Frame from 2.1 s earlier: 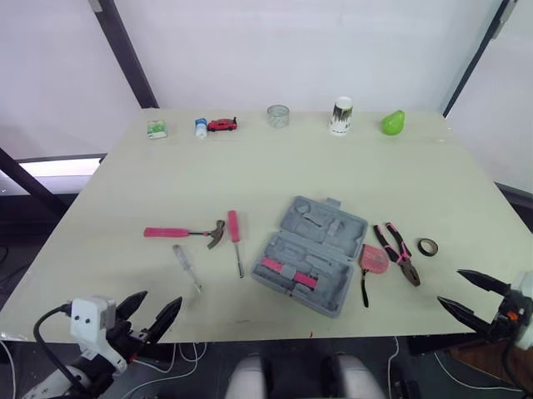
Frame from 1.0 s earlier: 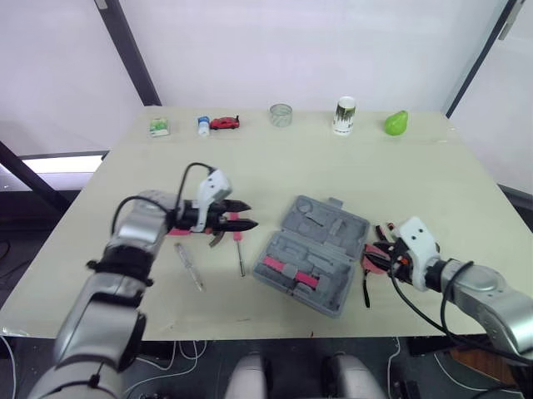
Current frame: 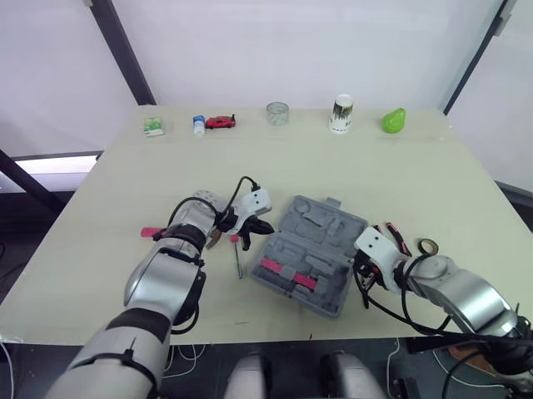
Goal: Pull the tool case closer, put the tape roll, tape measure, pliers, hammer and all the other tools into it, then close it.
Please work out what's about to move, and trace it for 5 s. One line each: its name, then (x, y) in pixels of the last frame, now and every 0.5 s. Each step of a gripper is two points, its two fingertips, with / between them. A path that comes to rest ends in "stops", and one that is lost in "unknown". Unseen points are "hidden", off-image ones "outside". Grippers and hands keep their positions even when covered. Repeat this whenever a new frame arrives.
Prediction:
grey tool case: (310, 256) (303, 259) (296, 264) (296, 268) (301, 269) (307, 270) (312, 270) (310, 274) (308, 277) (306, 281) (307, 285)
left gripper: (273, 229)/(275, 232) (272, 234)/(274, 237) (262, 247)/(264, 249) (256, 260)/(258, 262) (259, 263)/(260, 265) (264, 263)/(266, 266) (270, 263)/(272, 266) (268, 266)/(270, 268) (267, 268)/(268, 270) (265, 270)/(267, 272) (265, 274)/(266, 276)
right gripper: (350, 261)/(352, 259) (341, 262)/(343, 259) (336, 260)/(338, 257) (335, 259)/(336, 257) (337, 260)/(339, 257) (342, 261)/(344, 259) (347, 263)/(349, 260) (346, 266)/(348, 264) (345, 270)/(347, 267) (345, 273)/(346, 271) (344, 276)/(346, 274)

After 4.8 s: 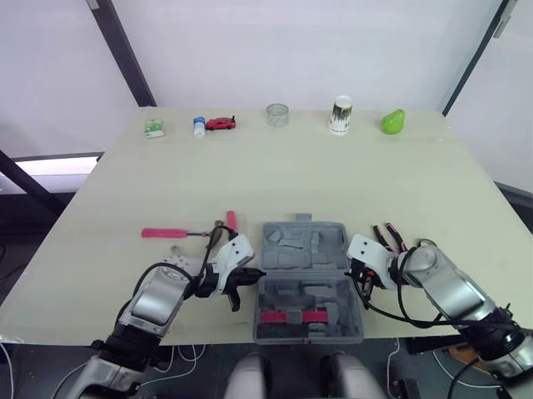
grey tool case: (306, 283) (307, 288) (307, 294) (307, 300) stops
left gripper: (265, 273)/(266, 274) (265, 277)/(266, 279) (264, 282)/(266, 285) (263, 288)/(265, 290) (255, 291)/(256, 294) (232, 271)/(233, 274) (197, 273)/(208, 279) (158, 299)/(185, 310) (191, 279)/(211, 303) (223, 260)/(237, 295) (243, 247)/(254, 290)
right gripper: (344, 274)/(346, 273) (345, 278)/(346, 276) (345, 283)/(347, 280) (345, 287)/(347, 285) (354, 286)/(355, 284) (357, 259)/(359, 255) (389, 267)/(397, 255) (444, 308)/(462, 284) (433, 287)/(447, 268) (423, 266)/(431, 252) (417, 253)/(422, 244)

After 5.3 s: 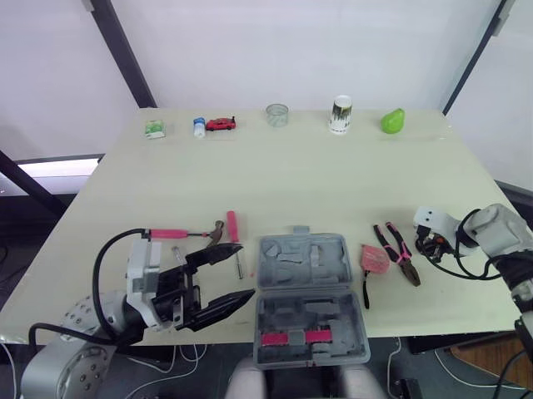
black tape roll: (426, 247) (328, 221) (265, 251) (261, 249) (262, 249) (262, 249) (263, 249) (264, 249) stops
left gripper: (244, 246)/(256, 289) (202, 244)/(221, 275) (157, 271)/(180, 294) (157, 271)/(181, 294) (157, 265)/(182, 287) (160, 261)/(185, 284) (163, 260)/(187, 283) (164, 262)/(188, 284) (169, 259)/(195, 280) (176, 261)/(203, 278) (158, 291)/(185, 304)
right gripper: (417, 252)/(421, 246) (324, 228)/(328, 222) (261, 256)/(264, 250) (257, 254)/(260, 247) (257, 253)/(259, 242) (253, 242)/(257, 233) (250, 242)/(253, 233) (250, 247)/(253, 239) (250, 227)/(253, 218) (311, 232)/(317, 221) (419, 292)/(435, 271)

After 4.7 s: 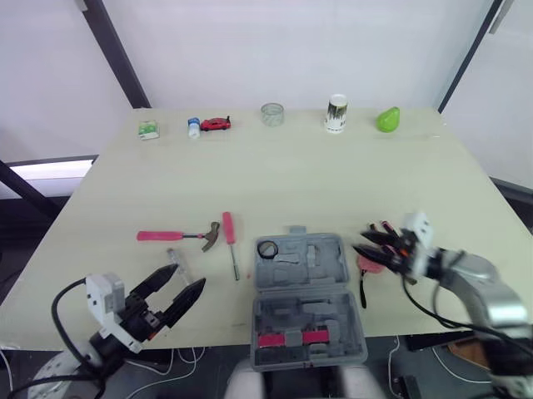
pink tape measure: (371, 259) (371, 259) (372, 260) (373, 260) (373, 260) (374, 260) (375, 277) (387, 309) (385, 329) (381, 328) (386, 320)
left gripper: (178, 263)/(206, 278) (154, 297)/(180, 311) (176, 280)/(197, 305) (227, 268)/(237, 310) (229, 270)/(237, 314) (231, 272)/(238, 318) (235, 269)/(243, 316) (236, 266)/(246, 312) (239, 266)/(248, 314) stops
right gripper: (352, 246)/(360, 234) (435, 304)/(454, 280) (400, 290)/(420, 270) (361, 290)/(372, 284) (362, 294)/(370, 289) (362, 298)/(368, 295) (383, 305)/(387, 302) (388, 335)/(392, 332) (389, 352)/(395, 346) (379, 357)/(396, 339) (391, 351)/(404, 316)

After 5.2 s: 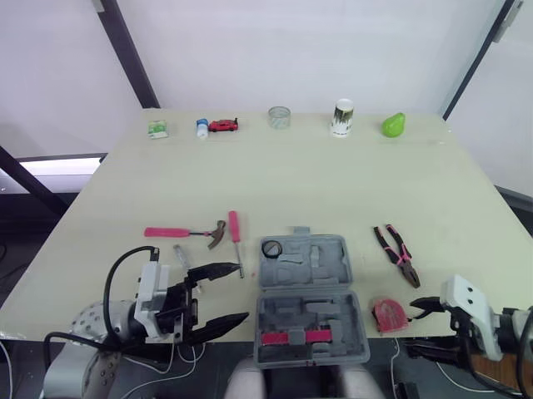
pink tape measure: (390, 316) (389, 315) (389, 315) (390, 315) (390, 315) (394, 313) (399, 287) (390, 273) (372, 266) (350, 254) (335, 248)
left gripper: (242, 265)/(249, 313) (241, 266)/(248, 314) (241, 269)/(248, 318) (242, 275)/(249, 324) (236, 283)/(244, 336) (236, 287)/(236, 347) (246, 282)/(248, 337) (249, 275)/(253, 327) (238, 271)/(244, 319) (219, 266)/(230, 309) (209, 263)/(221, 303)
right gripper: (403, 347)/(410, 303) (408, 336)/(398, 292) (412, 326)/(386, 292) (413, 316)/(375, 298) (409, 318)/(370, 311) (412, 318)/(376, 316) (401, 300)/(391, 277) (381, 289)/(390, 260) (365, 282)/(372, 254) (343, 271)/(347, 243) (329, 263)/(331, 236)

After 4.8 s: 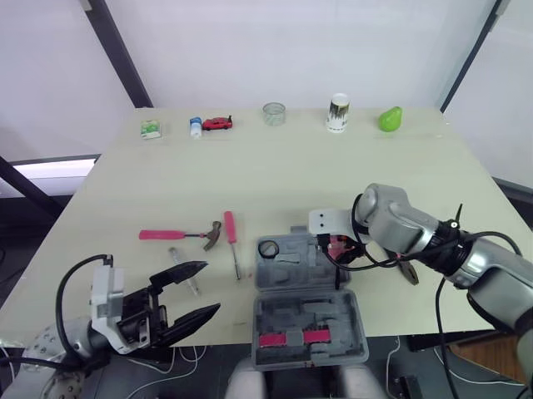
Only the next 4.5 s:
pink tape measure: (336, 247) (332, 248) (329, 249) stops
left gripper: (208, 263)/(221, 303) (209, 262)/(222, 303) (211, 260)/(224, 301) (212, 257)/(225, 298) (212, 256)/(225, 298) (210, 255)/(223, 294) (198, 255)/(217, 281) (201, 254)/(220, 279) (217, 253)/(230, 288) (234, 252)/(241, 296)
right gripper: (331, 263)/(332, 236) (326, 263)/(329, 236) (321, 262)/(325, 233) (317, 254)/(322, 231) (322, 246)/(324, 236) (324, 250)/(327, 242) (334, 247)/(339, 239) (351, 250)/(361, 240) (368, 258)/(385, 248) (386, 267)/(409, 255)

